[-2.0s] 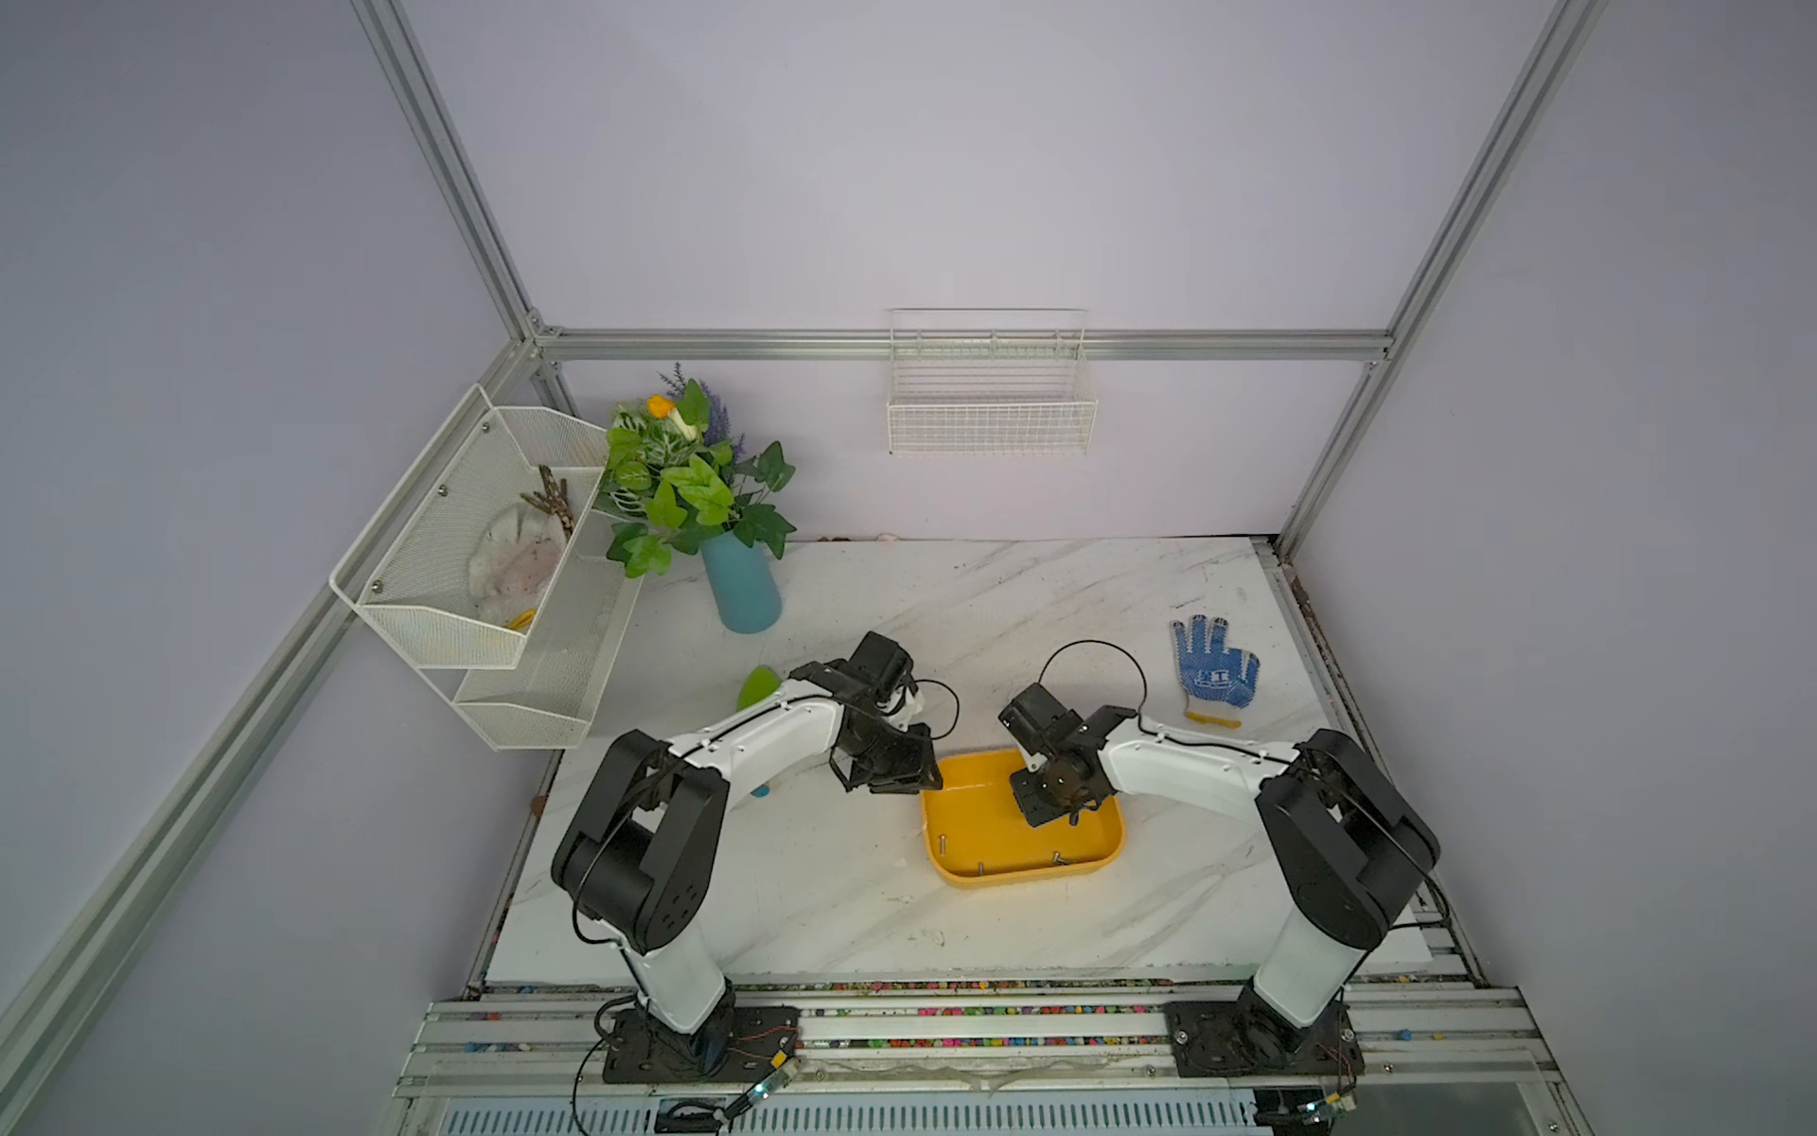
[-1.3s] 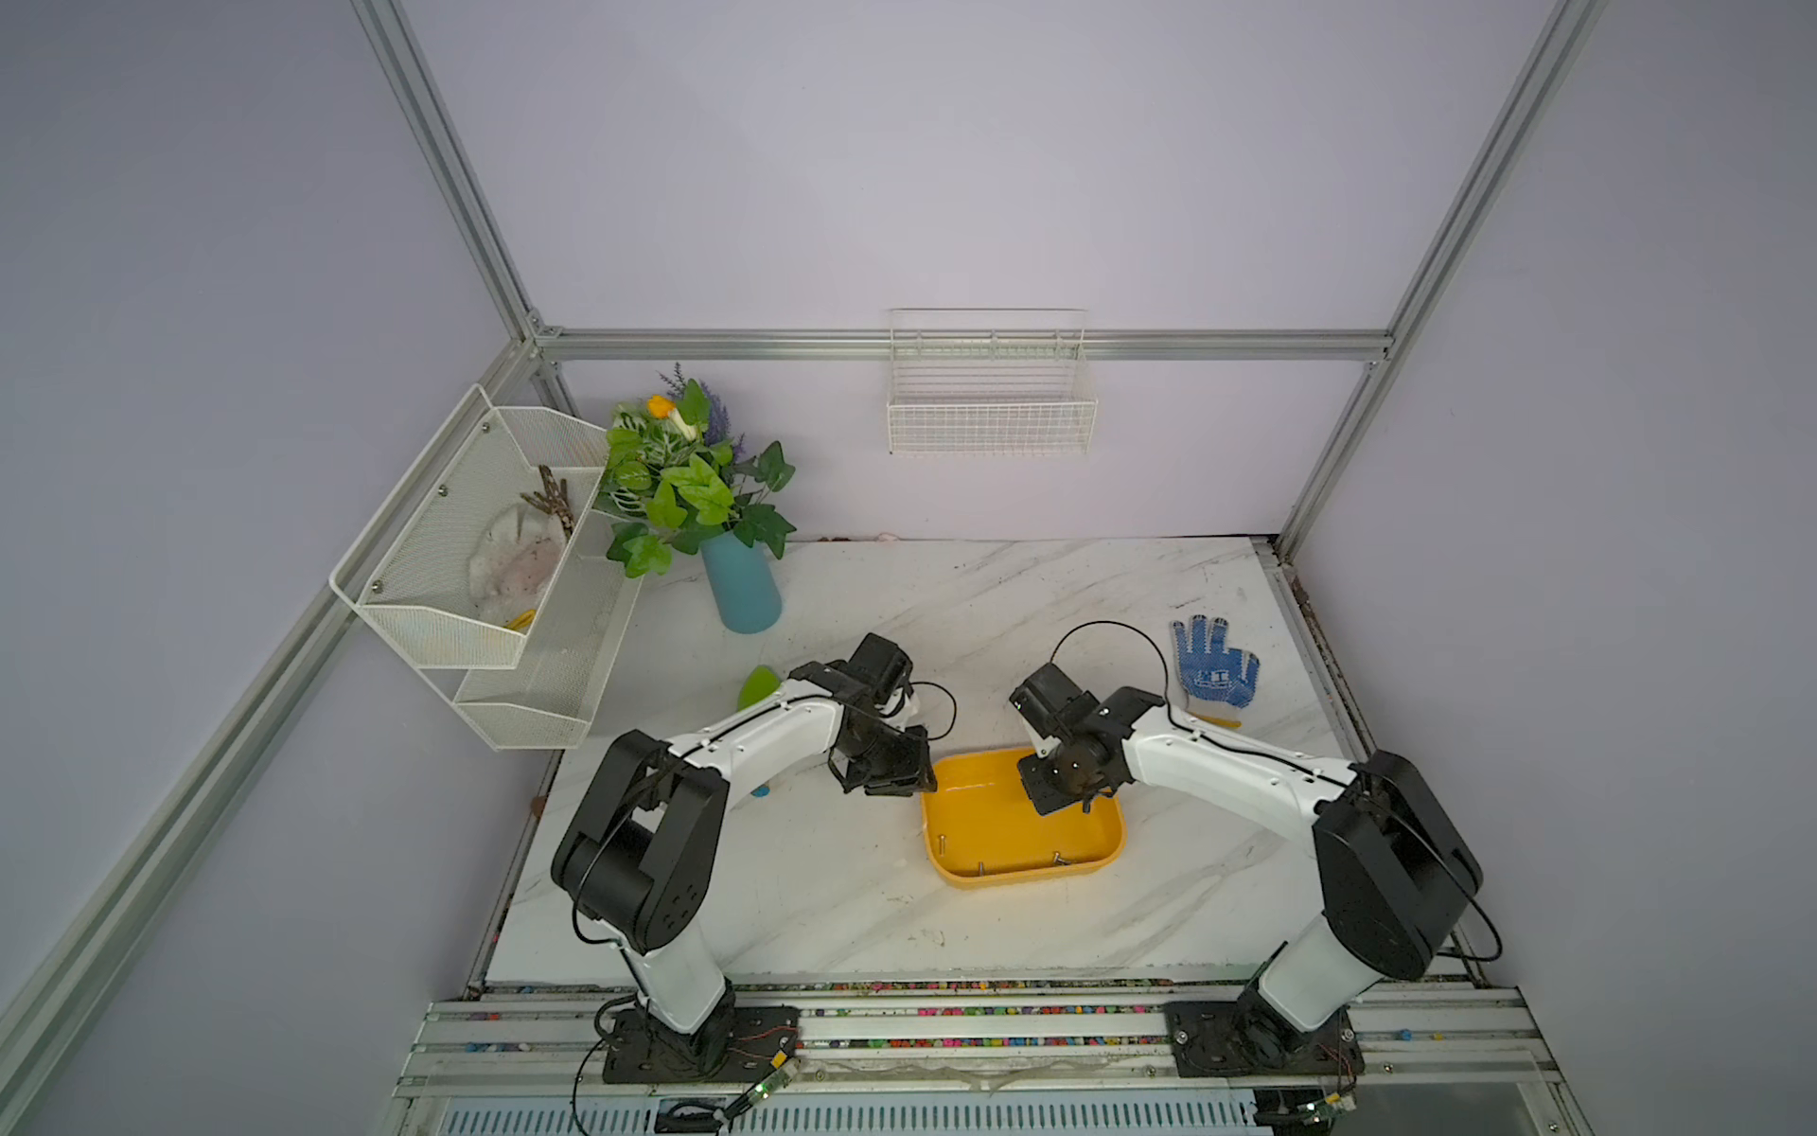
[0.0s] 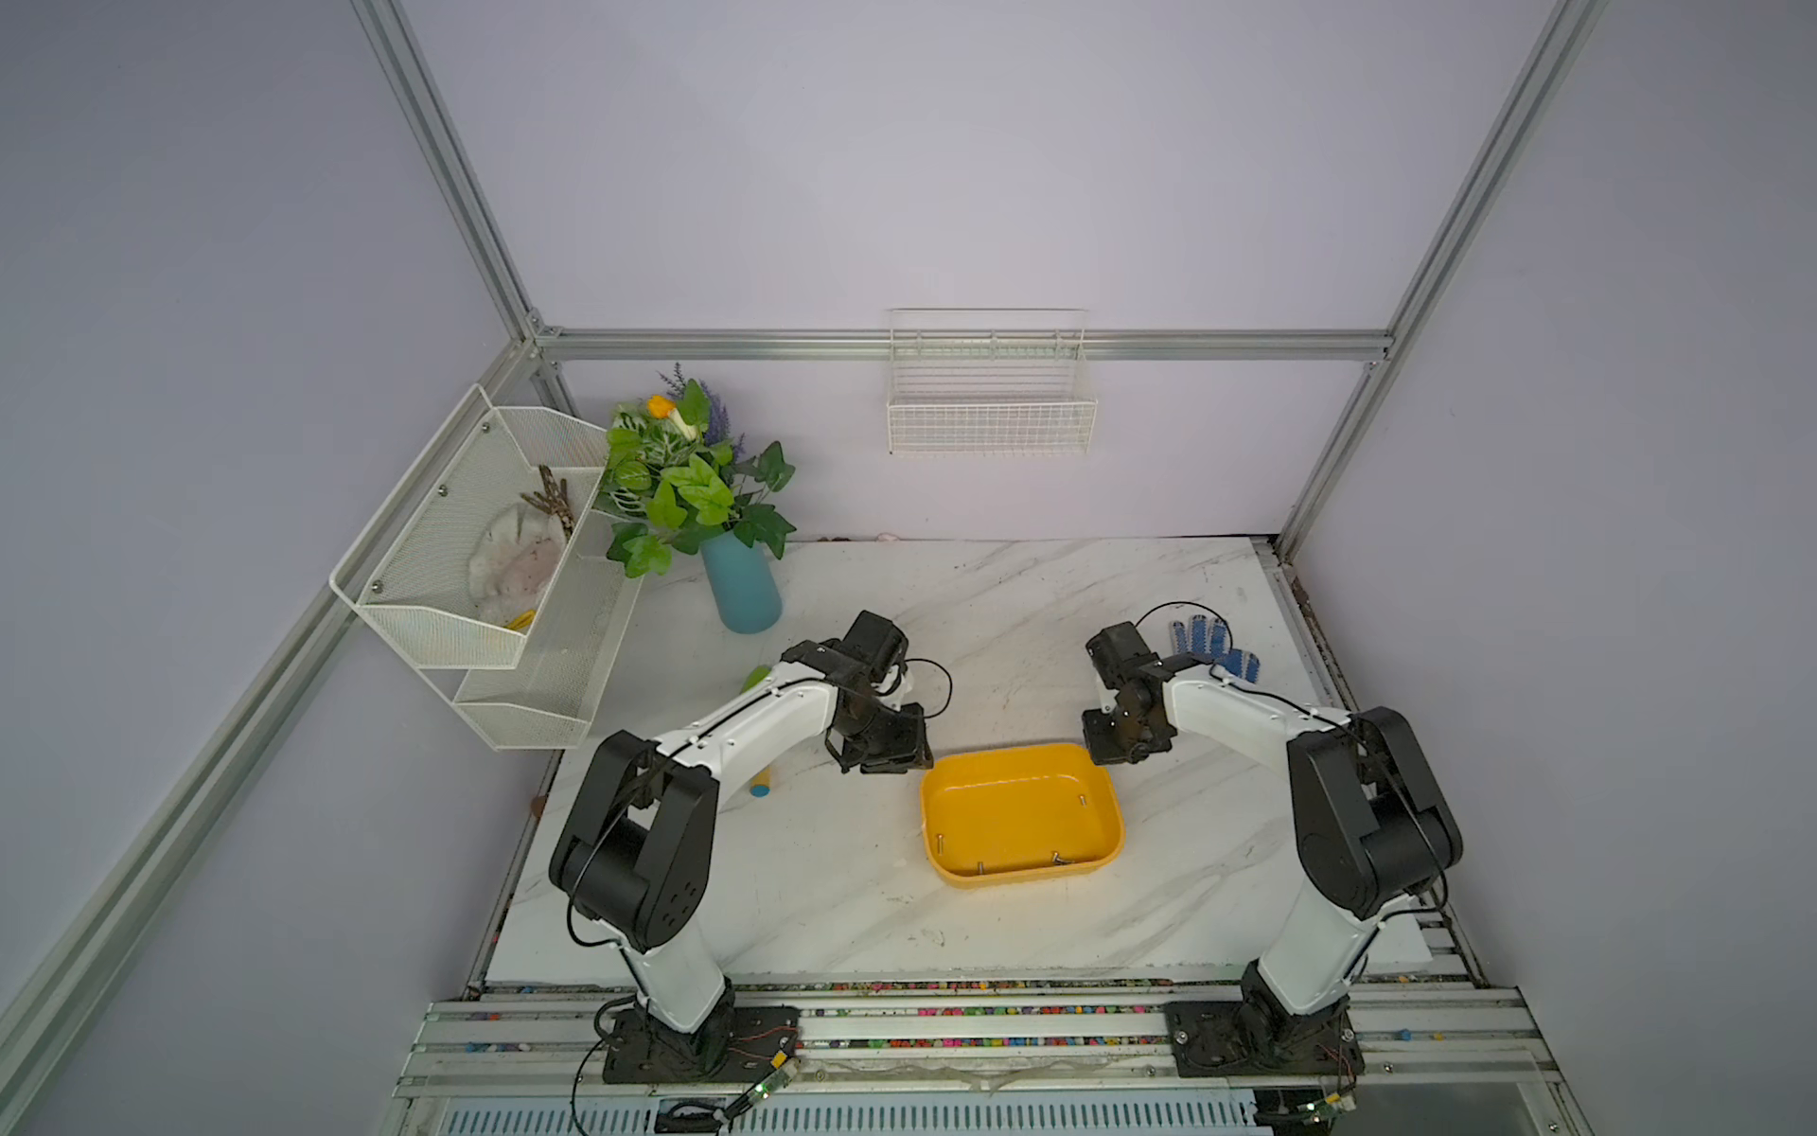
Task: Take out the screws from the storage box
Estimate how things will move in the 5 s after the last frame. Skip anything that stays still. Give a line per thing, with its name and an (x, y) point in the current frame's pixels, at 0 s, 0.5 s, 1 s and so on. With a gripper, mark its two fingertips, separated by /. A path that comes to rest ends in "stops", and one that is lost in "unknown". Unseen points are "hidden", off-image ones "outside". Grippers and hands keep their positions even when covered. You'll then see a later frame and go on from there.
robot's left gripper: (908, 768)/(931, 764) (906, 768)/(931, 764) (906, 769)/(931, 764) (906, 769)/(932, 764) (916, 768)/(943, 763) (942, 779)/(968, 776) stops
robot's right gripper: (1108, 751)/(1111, 751) (1102, 760)/(1117, 758) (1104, 721)/(1119, 720) (1055, 772)/(1072, 768) (1070, 801)/(1092, 795) (1073, 810)/(1096, 802) (1067, 816)/(1092, 806) stops

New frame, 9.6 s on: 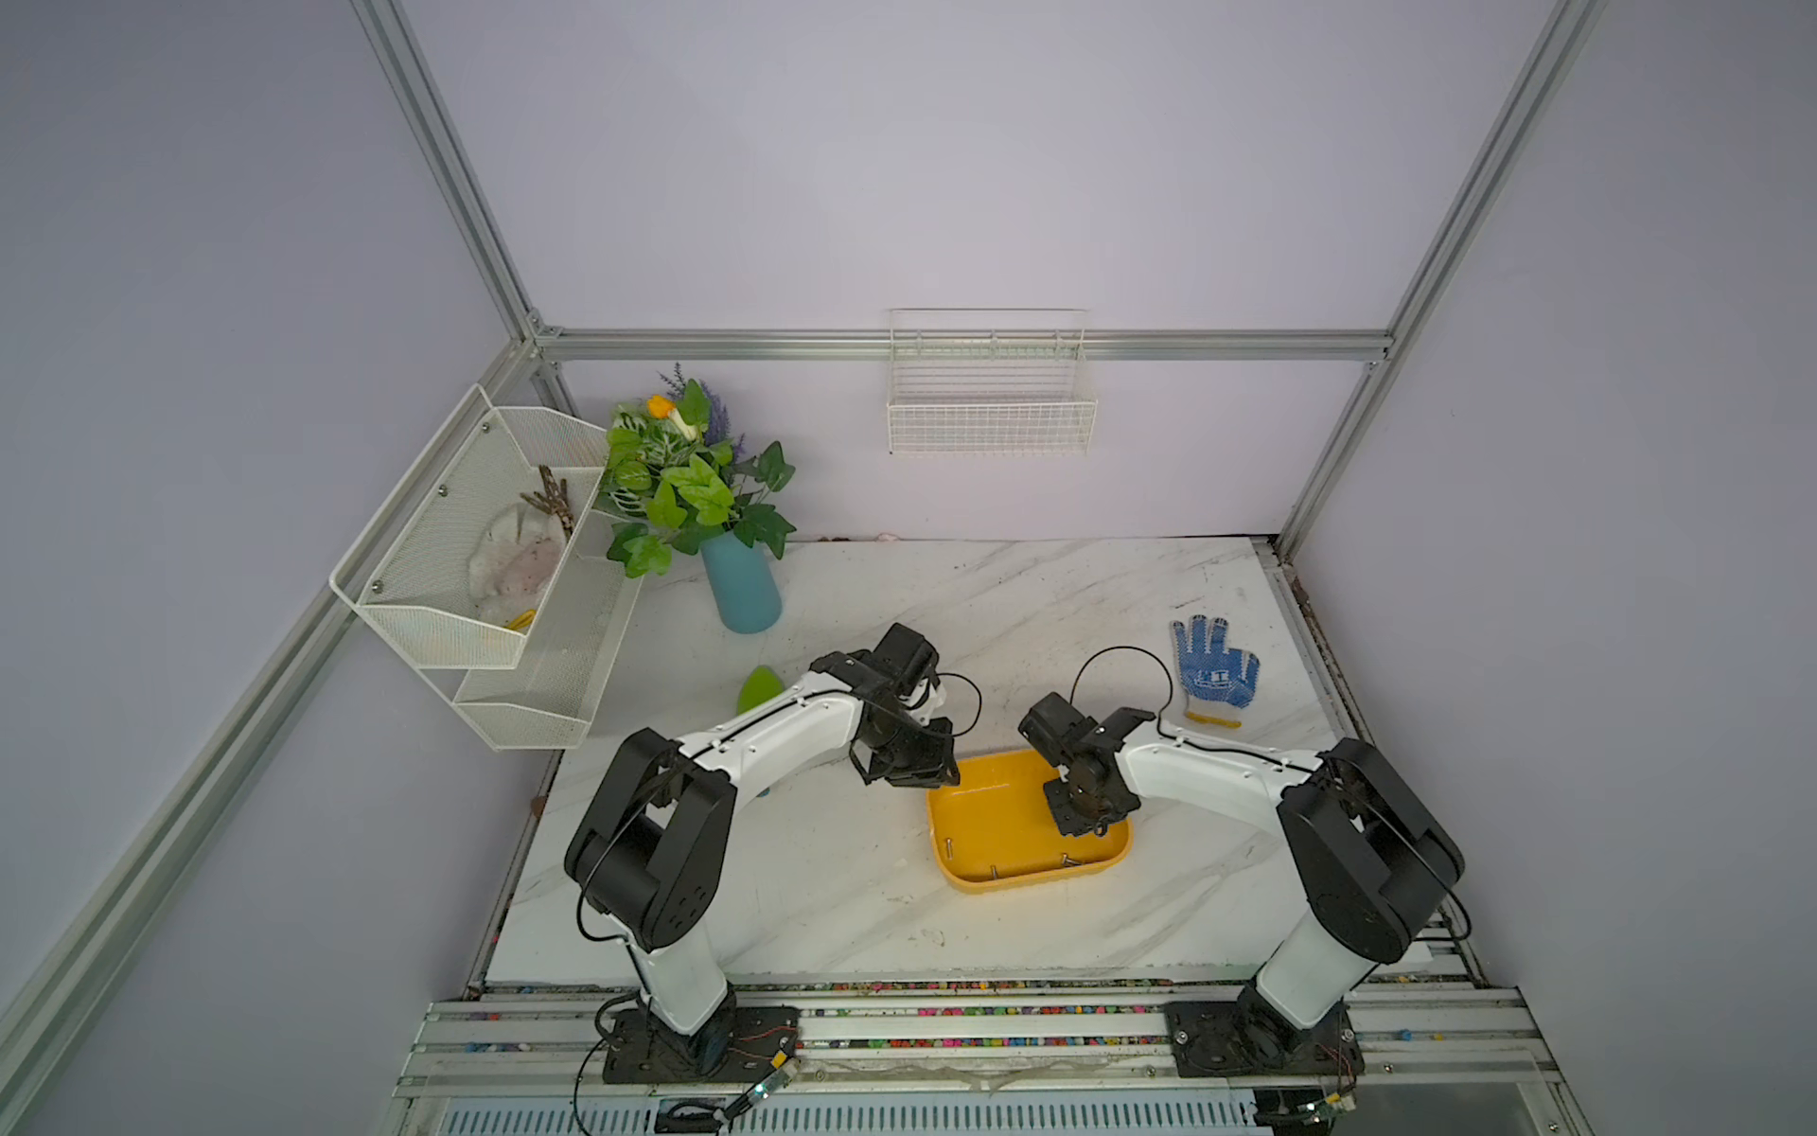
robot's right gripper: (1076, 818)/(1093, 812) (1075, 816)/(1088, 811) (1076, 815)/(1083, 813) (1074, 809)/(1078, 807) (1073, 771)/(1077, 770) (1123, 729)/(1127, 729) (1122, 767)/(1126, 767) (1121, 772)/(1128, 772) (1118, 762)/(1134, 761) (1071, 761)/(1090, 759) (1049, 787)/(1066, 785)

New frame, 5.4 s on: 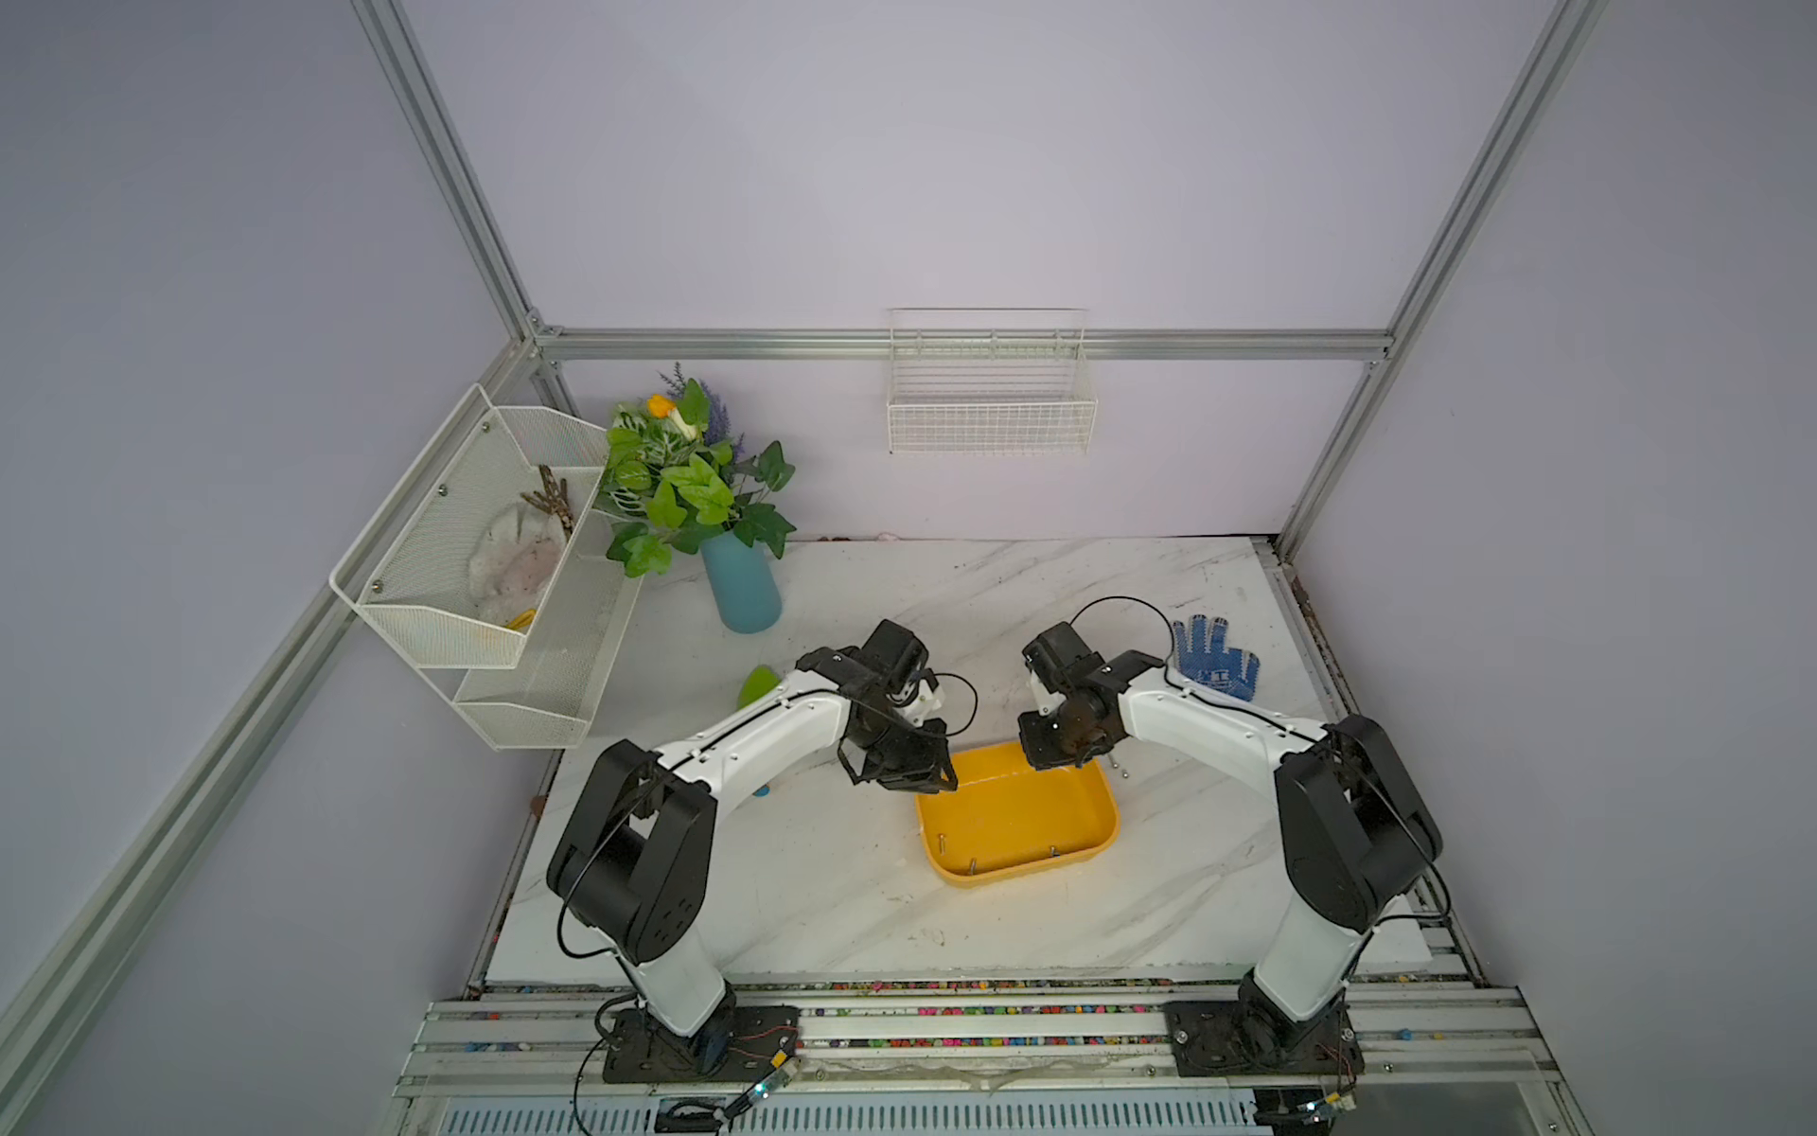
small silver screw: (1056, 849) (1050, 826) (1050, 824) (1049, 825) (1048, 826) (1050, 823) (1051, 815) (1048, 809) (1048, 808) (1053, 797) (1063, 773)
small silver screw: (974, 861) (980, 855) (982, 855) (982, 855) (982, 855) (986, 854) (991, 851) (991, 848) (991, 846) (1001, 849) (1029, 852)
robot's left gripper: (939, 790)/(956, 788) (907, 761)/(926, 757) (912, 761)/(930, 756) (925, 782)/(942, 778) (912, 761)/(930, 757) (912, 761)/(930, 757) (928, 798)/(945, 793) (913, 768)/(932, 763) (900, 759)/(917, 754) (911, 772)/(918, 770) (948, 813)/(955, 812)
robot's right gripper: (1027, 758)/(1044, 755) (991, 745)/(1009, 741) (1021, 760)/(1040, 755) (1005, 751)/(1023, 746) (996, 748)/(1014, 744) (996, 749)/(1014, 744) (989, 749)/(1006, 745) (989, 758)/(1007, 753) (996, 759)/(1015, 754) (989, 747)/(1007, 743) (977, 749)/(995, 744)

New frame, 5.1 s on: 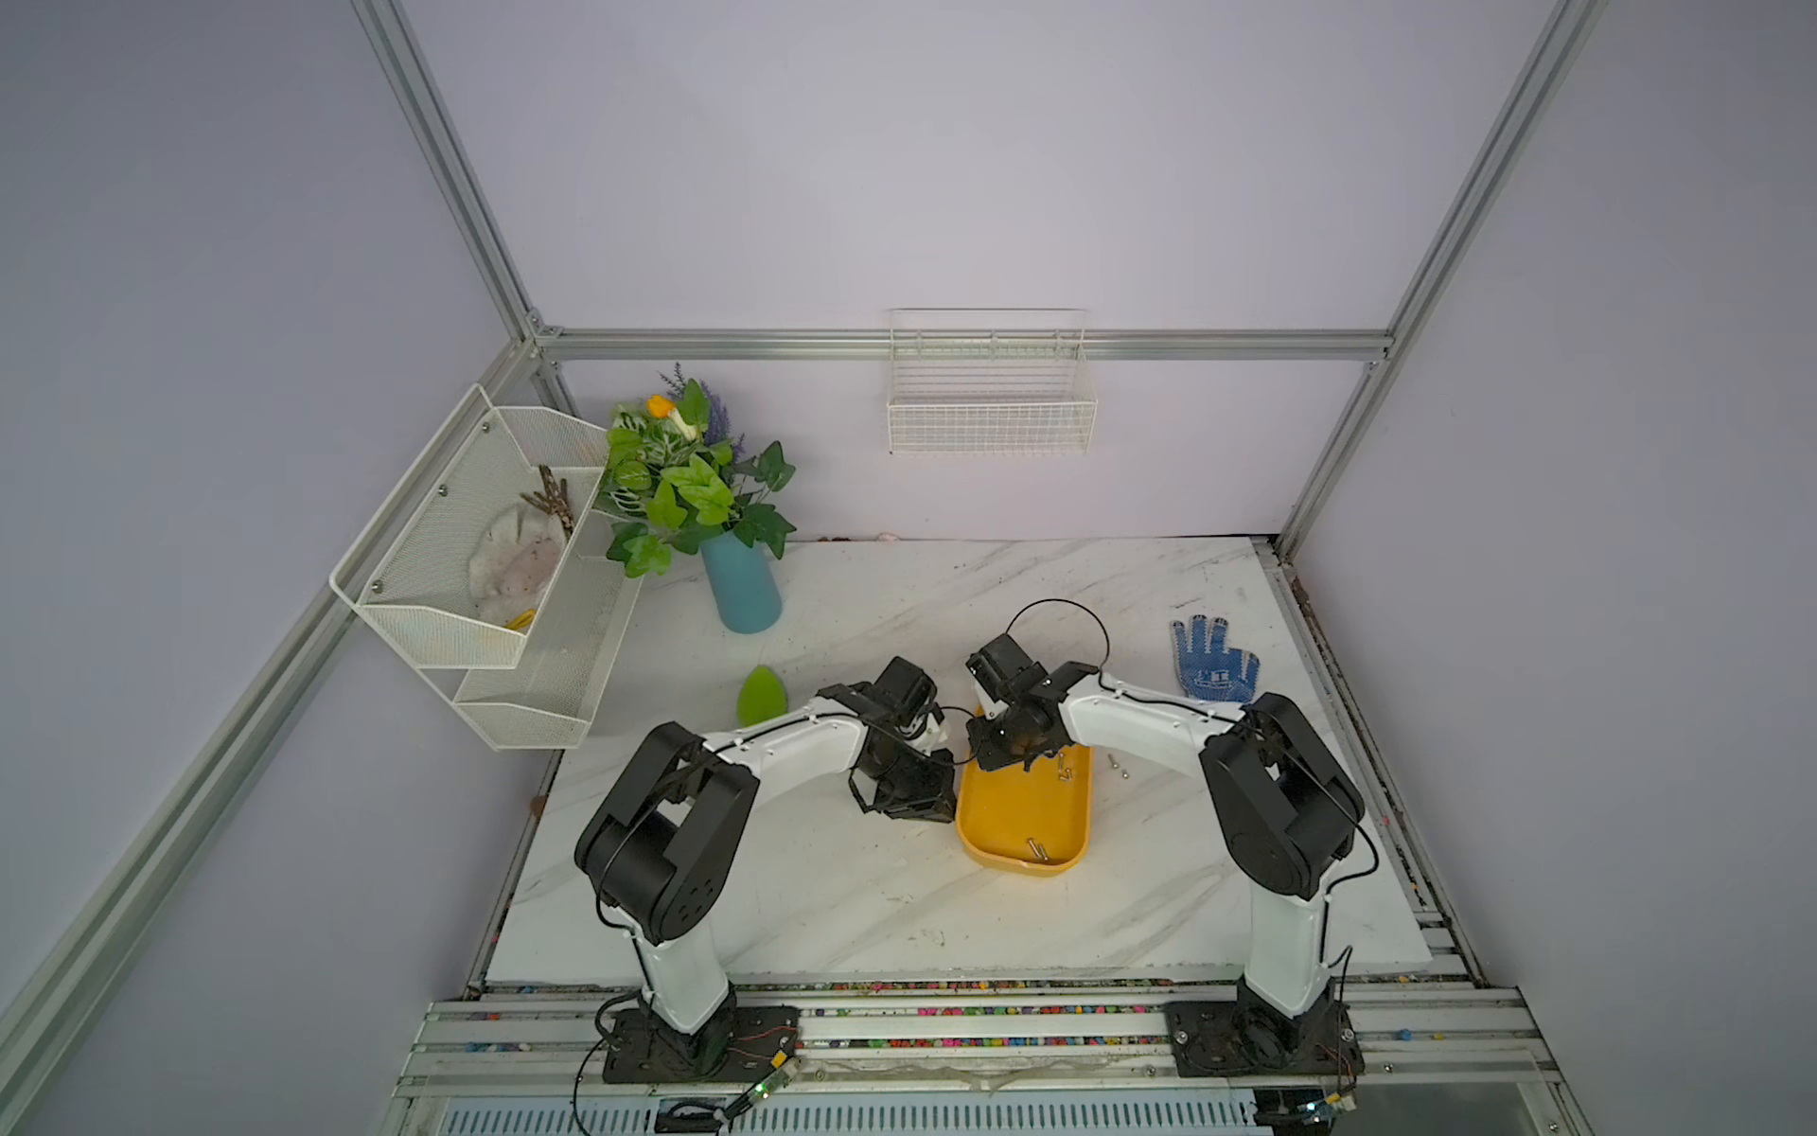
small silver screw: (1036, 849) (1065, 830) (1086, 817) stops
robot's right gripper: (977, 755)/(995, 750) (977, 770)/(995, 764) (1026, 743)/(1048, 737) (1044, 747)/(1069, 740) (1041, 756)/(1067, 750) (1034, 750)/(1058, 745) (1034, 751)/(1061, 747) (1031, 746)/(1059, 742) (1025, 746)/(1052, 742) (1025, 742)/(1042, 739) (1028, 741)/(1031, 740)

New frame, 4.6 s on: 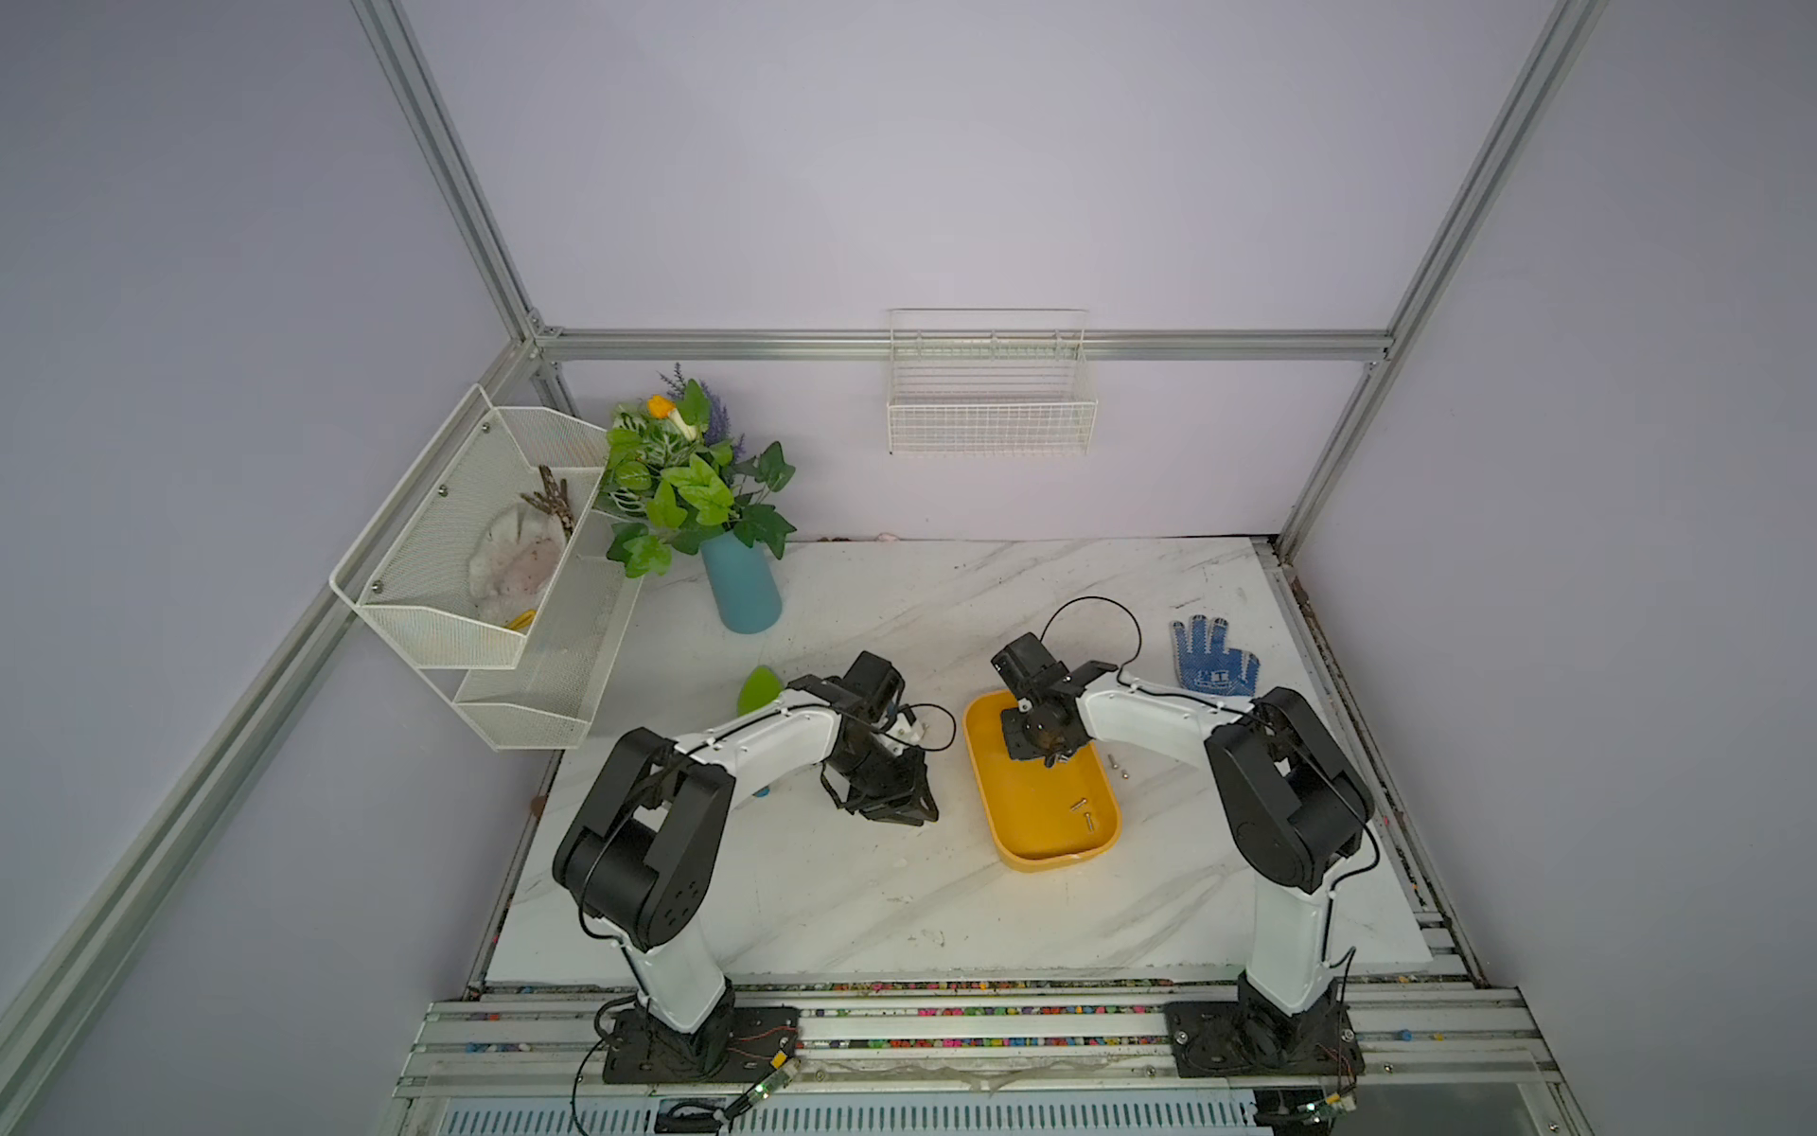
robot's right gripper: (1026, 741)/(1038, 739) (1028, 740)/(1031, 740) (1037, 747)/(1039, 746) (1099, 703)/(1101, 703) (1140, 766)/(1142, 766) (1136, 764)/(1148, 764) (1106, 697)/(1123, 695) (1048, 760)/(1063, 747) (1039, 781)/(1055, 765) stops

